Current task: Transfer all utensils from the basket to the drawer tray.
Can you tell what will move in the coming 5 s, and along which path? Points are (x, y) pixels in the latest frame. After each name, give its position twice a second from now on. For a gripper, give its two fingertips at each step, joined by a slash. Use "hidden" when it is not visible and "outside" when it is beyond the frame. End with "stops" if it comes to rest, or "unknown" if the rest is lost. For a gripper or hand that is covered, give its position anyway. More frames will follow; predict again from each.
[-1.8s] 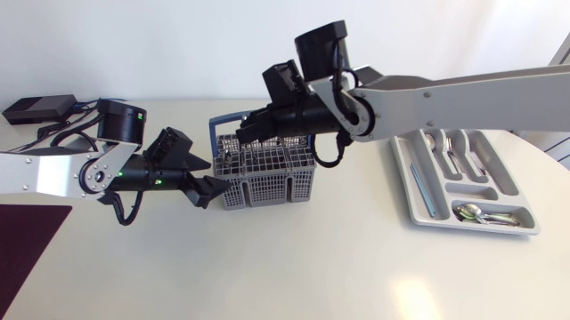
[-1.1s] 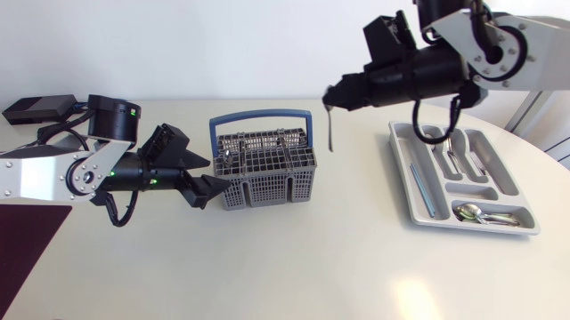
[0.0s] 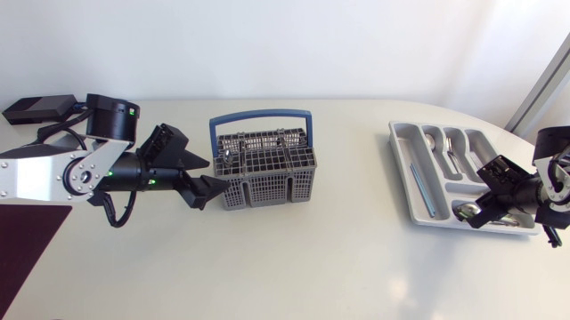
small metal spoon: (230, 174) (230, 174) (230, 174) (230, 174) (229, 169) (226, 155) (224, 141) (297, 129) (434, 176) (494, 215) (494, 219)
robot's left gripper: (210, 162)/(232, 186) (209, 161)/(231, 185) (205, 165)/(227, 188) (202, 168)/(223, 190) (203, 168)/(224, 190) (203, 168)/(224, 190) (204, 168)/(225, 190) (206, 168)/(227, 191) (207, 173)/(228, 196) (205, 172)/(227, 196) (187, 163)/(211, 183)
robot's right gripper: (479, 204)/(487, 198) (435, 187)/(463, 163) (308, 145)/(337, 120) (244, 162)/(265, 149) (223, 163)/(236, 156) (223, 163)/(223, 163) (215, 141)/(215, 141) (265, 96)/(265, 96) (448, 166)/(448, 166) (500, 198)/(500, 198) (483, 200)/(513, 185)

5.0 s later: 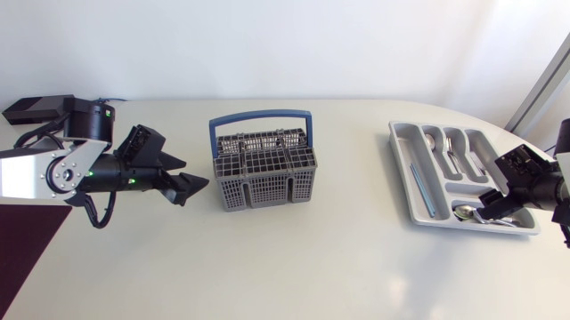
grey cutlery basket with blue handle: (264, 162) (264, 162) (264, 162) (266, 165) (277, 174) stops
robot's left gripper: (187, 163)/(211, 183) (187, 164)/(211, 177) (195, 163)/(210, 170) (219, 169)/(225, 173) (227, 178)/(232, 183) (223, 177)/(230, 181) (218, 173)/(228, 180) (186, 156)/(210, 170) (145, 137)/(178, 151) (113, 145)/(155, 162) (84, 167)/(131, 176)
robot's right gripper: (483, 200)/(513, 185) (380, 165)/(408, 144) (325, 152)/(330, 149) (317, 167)/(318, 167) (328, 180)/(328, 180) (327, 182)/(327, 182) (336, 185)/(343, 181) (346, 181)/(364, 169) (408, 161)/(450, 141) (452, 178)/(504, 165) (451, 191)/(505, 184)

